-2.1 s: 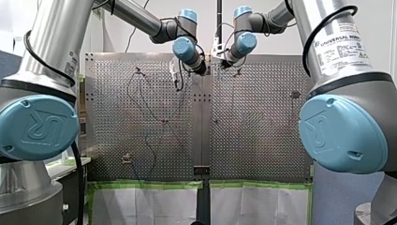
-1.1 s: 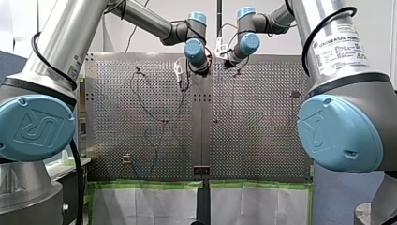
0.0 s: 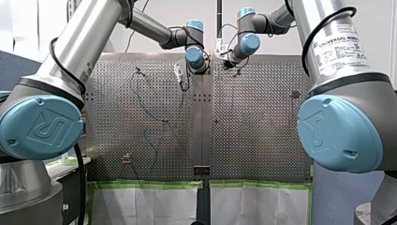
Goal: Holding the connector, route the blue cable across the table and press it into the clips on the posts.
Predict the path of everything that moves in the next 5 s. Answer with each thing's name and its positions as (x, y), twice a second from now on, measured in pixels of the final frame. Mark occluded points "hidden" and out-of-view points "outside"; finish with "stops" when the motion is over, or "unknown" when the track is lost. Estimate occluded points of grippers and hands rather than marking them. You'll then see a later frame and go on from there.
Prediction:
robot's left gripper: (202, 68) (203, 69) (202, 75) (201, 74) (201, 78) (204, 91) (204, 112) (208, 121) (205, 115) (207, 121) (206, 121)
robot's right gripper: (226, 65) (225, 65) (224, 67) (223, 70) (223, 74) (223, 88) (225, 99) (228, 113) (232, 122) (237, 119) (243, 123)

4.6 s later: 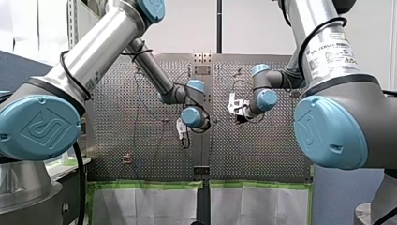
blue cable with connector: (165, 120) (167, 119) (167, 119) (168, 118) (168, 118) (169, 117) (170, 116) (171, 116) stops
robot's left gripper: (208, 123) (205, 122) (205, 123) (205, 121) (206, 124) (216, 122) (233, 116) (232, 114) (234, 117) (238, 116) (235, 118)
robot's right gripper: (238, 119) (243, 123) (246, 119) (249, 117) (249, 117) (249, 117) (252, 114) (253, 108) (253, 108) (251, 107) (252, 102)

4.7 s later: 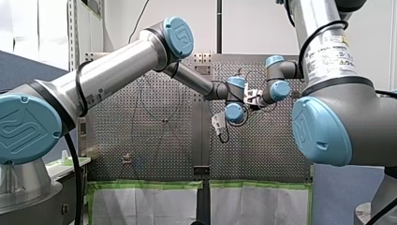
blue cable with connector: (171, 115) (172, 112) (173, 110) (174, 104) stops
robot's left gripper: (239, 116) (234, 114) (231, 98) (231, 76) (230, 72) (227, 78) (223, 77) (227, 78) (229, 81) (235, 82) (234, 70)
robot's right gripper: (251, 107) (252, 95) (251, 82) (251, 74) (252, 68) (253, 67) (257, 69) stops

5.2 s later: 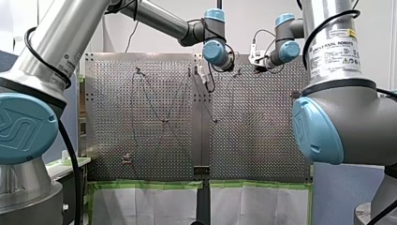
robot's left gripper: (230, 64) (222, 51) (215, 67) (211, 79) (205, 102) (197, 129) (183, 137) (175, 142) stops

